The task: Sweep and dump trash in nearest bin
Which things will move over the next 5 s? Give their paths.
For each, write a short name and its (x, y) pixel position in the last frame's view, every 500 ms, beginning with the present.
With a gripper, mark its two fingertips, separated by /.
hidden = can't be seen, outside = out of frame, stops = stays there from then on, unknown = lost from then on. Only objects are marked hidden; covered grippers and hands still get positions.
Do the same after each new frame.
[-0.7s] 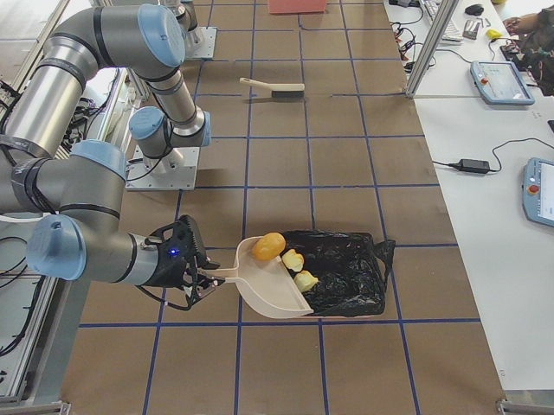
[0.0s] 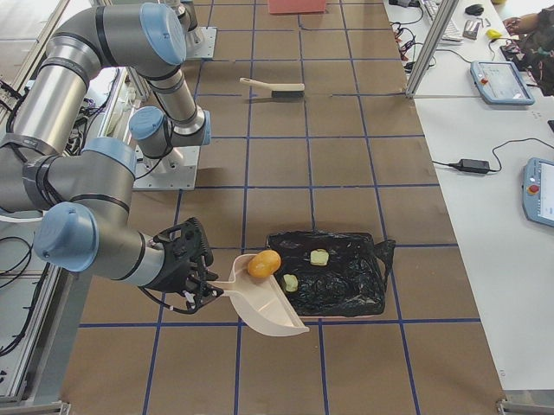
beige dustpan: (262, 298) (271, 297) (286, 282) (311, 247) (333, 213) (350, 178) (368, 147) (386, 116) (380, 98) (374, 81) (367, 79)
orange-brown bread roll: (264, 263) (305, 278) (331, 289) (334, 292) (336, 294) stops
pale yellow food chunk: (290, 283) (302, 281) (310, 280) stops
robot's right gripper: (217, 281)/(221, 294) (230, 279)/(236, 291) (243, 264)/(248, 277) (269, 227)/(275, 239) (302, 195)/(308, 206) (323, 161)/(330, 170) (347, 126)/(353, 135) (367, 92)/(371, 99) (362, 68)/(365, 75) (356, 60)/(359, 67) (347, 56)/(349, 62)

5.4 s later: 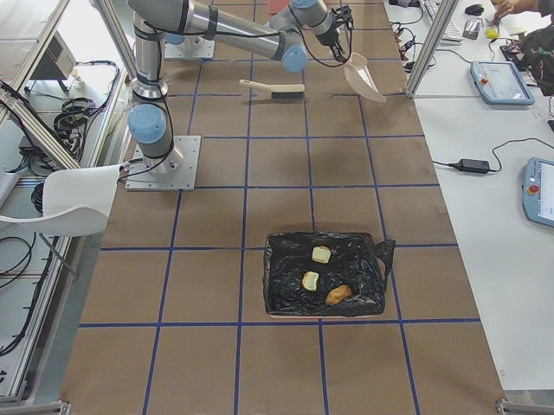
beige dustpan: (362, 78) (356, 80) (356, 81) (357, 81) (357, 82) (357, 83) (357, 84) (355, 86) stops
robot's right gripper: (343, 56)/(345, 62) (338, 58)/(340, 64) (339, 59)/(340, 65) (339, 60)/(340, 66) (338, 62)/(340, 68) (341, 61)/(343, 67) (340, 62)/(341, 68) (339, 59)/(342, 69) (344, 57)/(348, 69) (334, 60)/(337, 76) (305, 62)/(304, 79)

